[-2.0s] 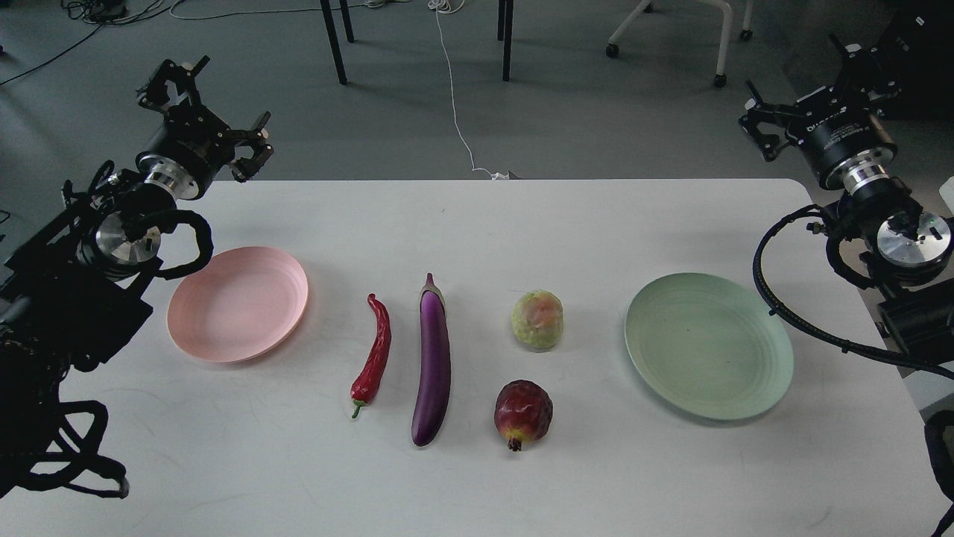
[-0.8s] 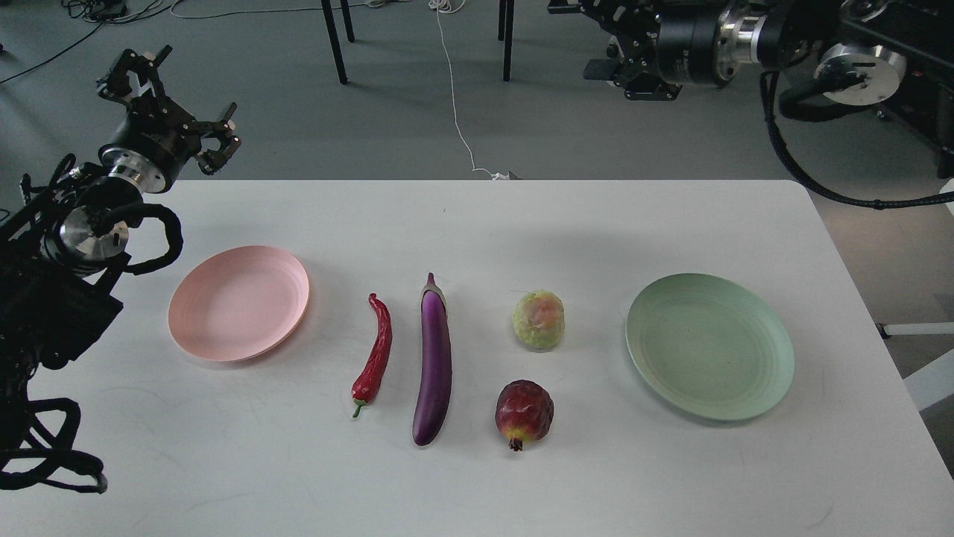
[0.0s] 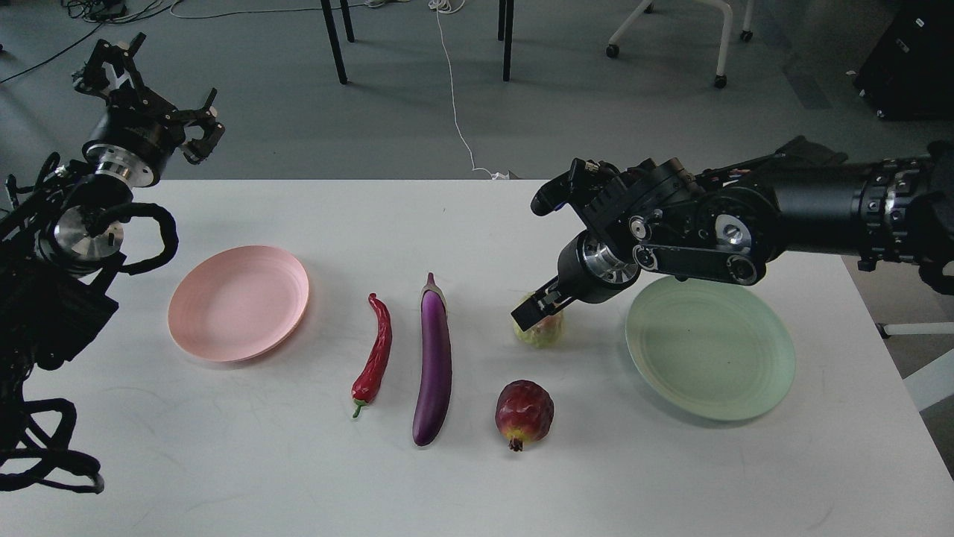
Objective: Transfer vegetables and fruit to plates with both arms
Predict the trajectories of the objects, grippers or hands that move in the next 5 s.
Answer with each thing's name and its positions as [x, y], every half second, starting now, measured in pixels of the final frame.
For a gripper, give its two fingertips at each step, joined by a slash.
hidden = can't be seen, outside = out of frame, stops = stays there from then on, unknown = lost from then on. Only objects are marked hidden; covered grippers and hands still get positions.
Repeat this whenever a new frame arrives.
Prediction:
green-pink peach: [538, 321] [534, 321] [530, 315] [595, 262] [720, 295] [751, 318] [748, 327] stops
dark red pomegranate: [523, 413] [523, 413] [523, 413] [523, 413] [523, 413] [523, 413] [523, 413] [523, 413] [523, 413] [533, 398] [608, 325]
robot's left gripper: [144, 39]/[212, 88] [145, 43]/[213, 91] [143, 47]/[210, 95] [133, 49]/[201, 97] [132, 56]/[200, 103] [131, 57]/[198, 105] [134, 56]/[201, 104] [134, 57]/[201, 105] [129, 65]/[195, 112] [121, 67]/[188, 114] [116, 67]/[184, 114]
robot's right gripper: [523, 324]/[568, 296] [501, 328]/[544, 300] [518, 322]/[543, 305] [576, 262]/[601, 248] [709, 299]/[737, 285] [728, 323]/[780, 298] [617, 289]/[668, 272] [522, 382]/[566, 352] [498, 414]/[535, 381] [504, 407]/[526, 388] [610, 311]/[632, 292]

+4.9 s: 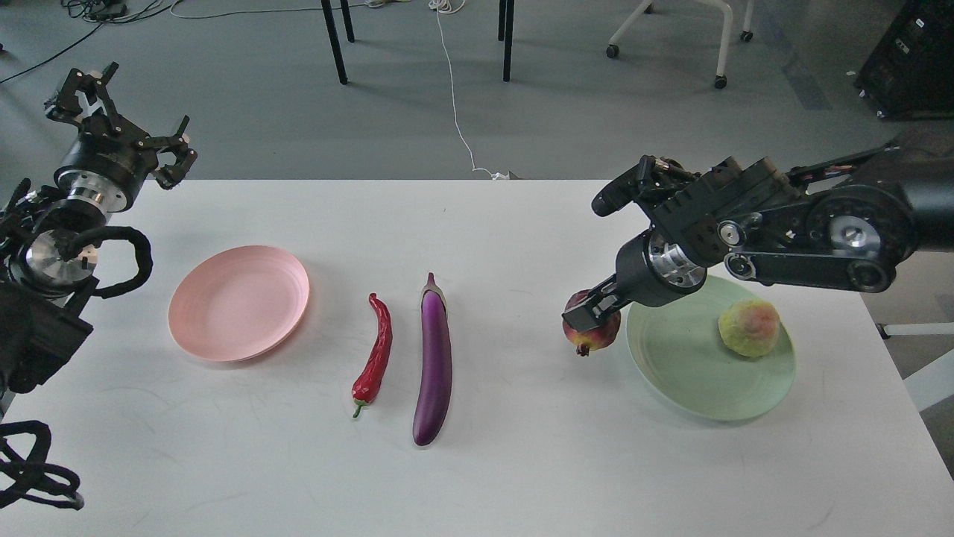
dark red pomegranate: [590, 321] [690, 345] stops
purple eggplant: [432, 362] [432, 362] [432, 362] [432, 362] [431, 362] [429, 362] [427, 361] [439, 337] [350, 277] [264, 292] [241, 306]
robot's left gripper: [116, 68]/[184, 115] [119, 67]/[186, 114] [136, 62]/[202, 110] [325, 21]/[346, 92] [489, 256]/[446, 249] [471, 352]/[430, 322] [446, 360]/[414, 336] [449, 354]/[442, 347] [380, 264]/[370, 259] [280, 291]/[264, 287] [269, 308]/[229, 300]
robot's right gripper: [578, 316]/[600, 298] [667, 346]/[702, 319] [659, 308]/[708, 283] [634, 45]/[662, 90] [834, 43]/[781, 116] [830, 135]/[776, 197] [825, 134]/[771, 197] [825, 133]/[770, 196] [825, 123]/[769, 186] [818, 127]/[763, 190] [809, 132]/[755, 194]

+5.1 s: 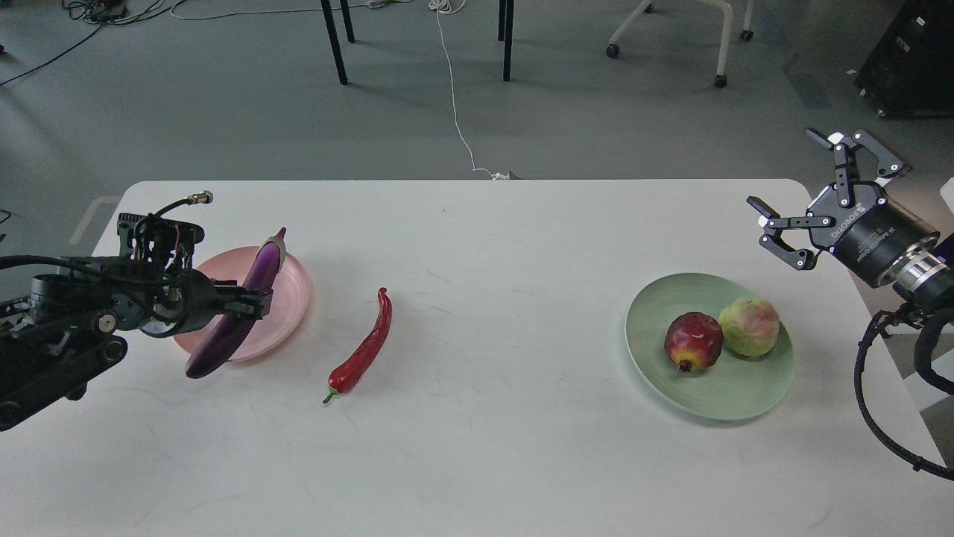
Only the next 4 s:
red chili pepper: [365, 348] [365, 348] [365, 348] [365, 348] [333, 319] [255, 278] [221, 291] [233, 308] [234, 307]
robot's left gripper: [271, 304]/[230, 295] [318, 267]/[275, 254] [418, 322]/[385, 295] [387, 361]/[368, 345] [364, 335]/[360, 331] [256, 277]/[249, 274] [238, 296]/[208, 286] [292, 197]/[245, 218] [251, 21]/[285, 89]
robot's right gripper: [807, 132]/[753, 194] [806, 134]/[753, 197] [805, 136]/[752, 198] [802, 139]/[750, 200] [803, 138]/[750, 200] [803, 138]/[750, 200] [800, 144]/[748, 205] [817, 120]/[758, 181] [893, 40]/[810, 93]

